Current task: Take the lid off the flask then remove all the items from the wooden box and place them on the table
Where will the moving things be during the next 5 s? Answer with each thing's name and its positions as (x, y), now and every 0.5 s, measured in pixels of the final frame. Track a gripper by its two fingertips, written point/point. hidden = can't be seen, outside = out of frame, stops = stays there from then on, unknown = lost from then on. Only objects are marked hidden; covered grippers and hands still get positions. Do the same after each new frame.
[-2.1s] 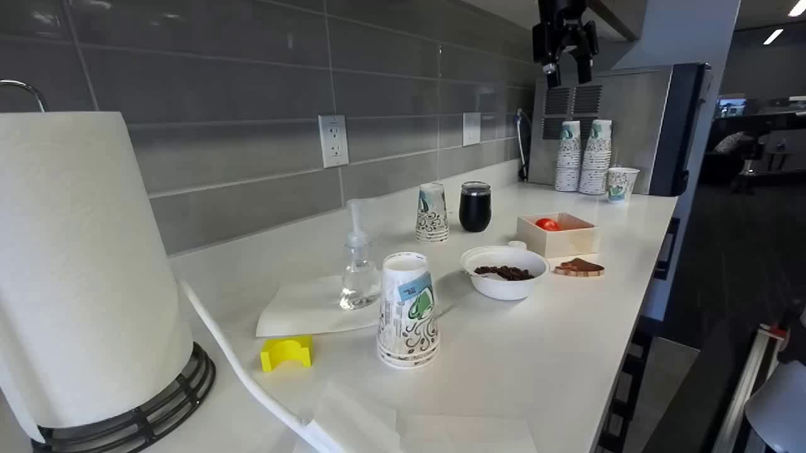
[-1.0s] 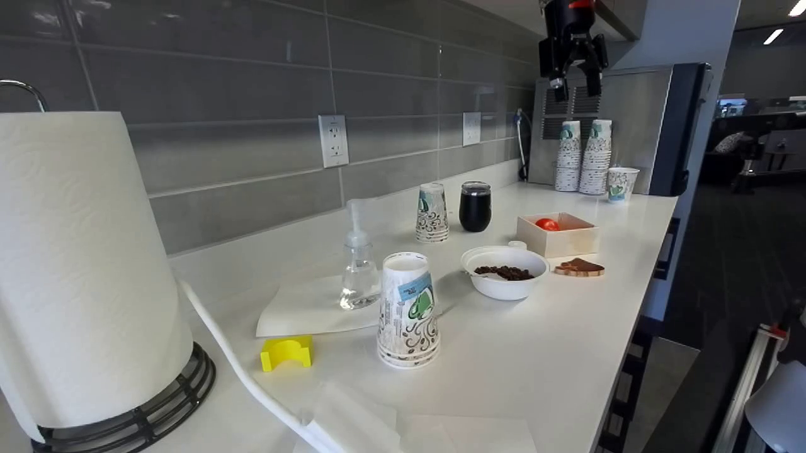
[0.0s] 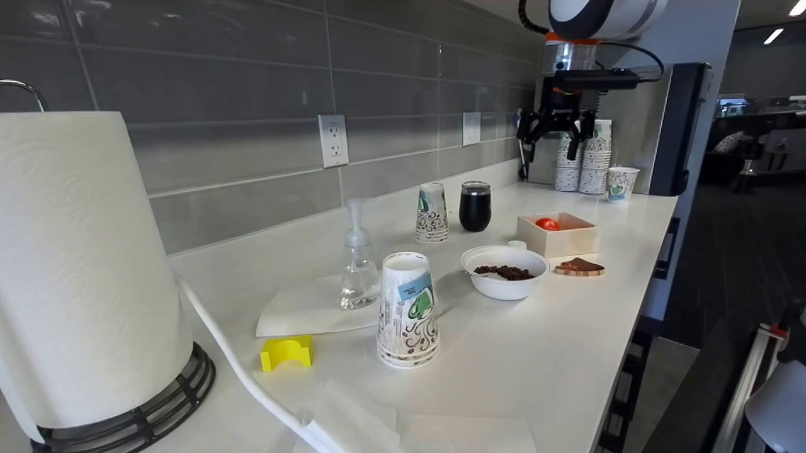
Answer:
gripper: (570, 160)/(532, 162) (543, 157)/(508, 158) (514, 160)/(482, 161) (493, 177)/(463, 177) (491, 187)/(461, 186) stops

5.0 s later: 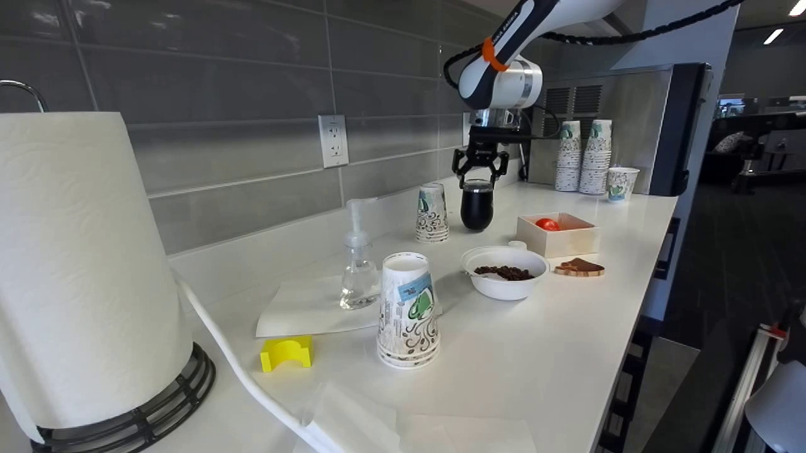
clear plastic lid: (477, 185) (477, 187) (476, 189) (476, 189) (476, 188) (476, 186) (476, 181) (485, 174) (510, 180) (516, 193) (522, 207)
gripper: (490, 188)/(464, 188) (488, 192)/(461, 192) (491, 190)/(461, 190) (491, 189)/(461, 189) (491, 186)/(461, 186) (487, 188)/(464, 187) (488, 183)/(464, 182) (496, 174)/(472, 173) (522, 179)/(497, 177) (532, 190)/(507, 186) (534, 208)/(510, 203)

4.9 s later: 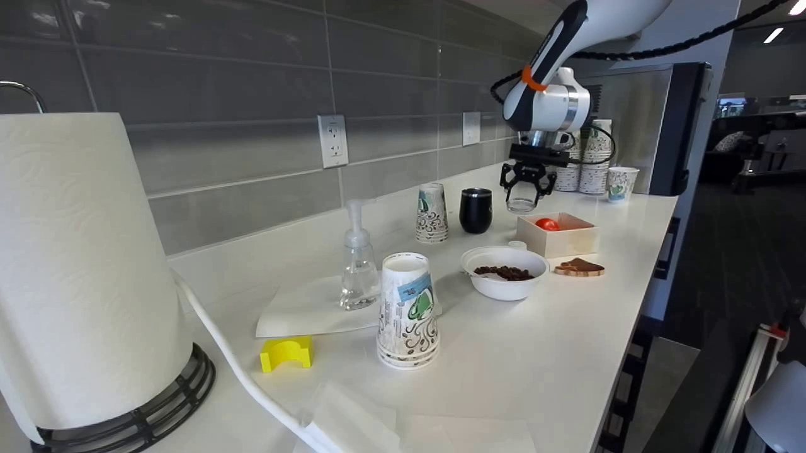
clear plastic lid: (521, 205) (523, 218) (522, 226) stops
gripper: (534, 206)/(509, 201) (536, 219)/(512, 214) (545, 214)/(514, 208) (548, 201)/(515, 197) (565, 198)/(527, 197) (572, 205)/(533, 206) (581, 208)/(541, 211) (574, 209)/(536, 211) (565, 219)/(543, 221) (551, 223)/(551, 223) (550, 222)/(549, 222)

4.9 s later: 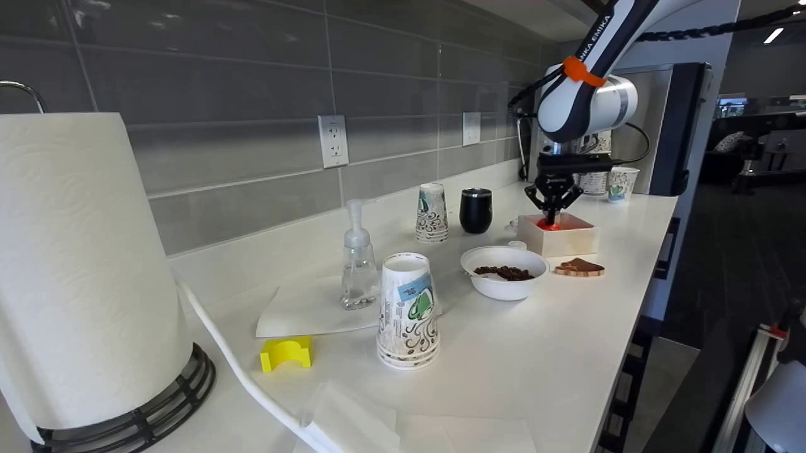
red toy tomato: (548, 229) (547, 209) (551, 213) (556, 218) stops
gripper: (550, 223)/(549, 223) (550, 203)/(549, 203) (565, 180)/(564, 180) (568, 189)/(566, 189) (567, 188)/(545, 189) (561, 187)/(527, 192) (564, 196)/(529, 203) (583, 201)/(546, 209) (588, 214)/(550, 221) (582, 223)/(545, 229) (584, 229)/(546, 235)

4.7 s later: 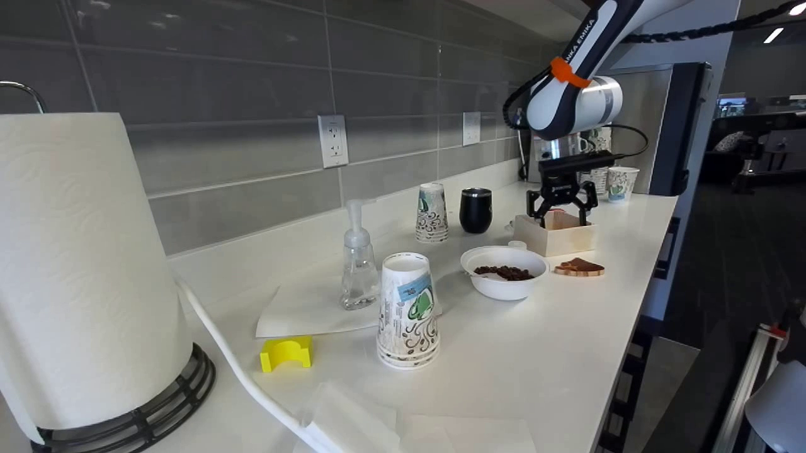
gripper: (582, 226)/(545, 232) (583, 229)/(546, 236) (573, 233)/(548, 237) (560, 238)/(558, 239) (560, 228)/(559, 228) (567, 216)/(548, 217) (574, 223)/(536, 225) (578, 224)/(539, 225) (587, 223)/(549, 223) (581, 230)/(544, 231) (580, 237)/(544, 239)

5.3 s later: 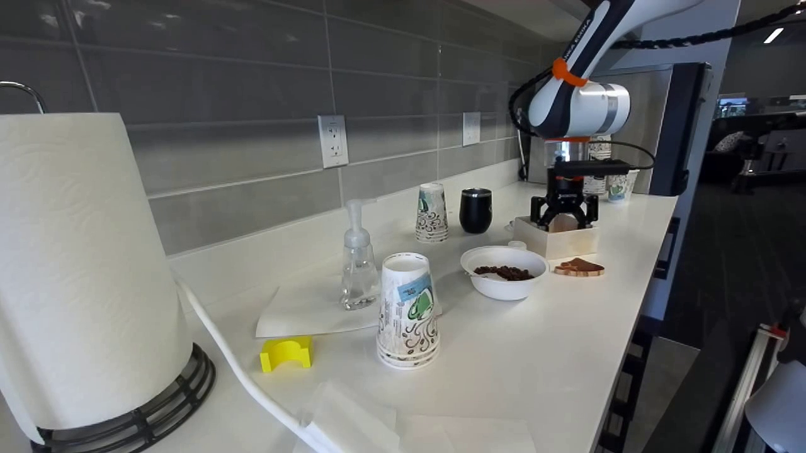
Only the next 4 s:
orange block: hidden hidden hidden (565, 205) (576, 192) (578, 211) hidden hidden hidden
gripper: (580, 239)/(547, 241) (573, 246)/(556, 248) (573, 239)/(556, 240) (572, 206)/(555, 206) (585, 191)/(567, 192) (587, 212)/(570, 212) (591, 227)/(573, 227) (596, 228)/(566, 226) (602, 219)/(565, 216)

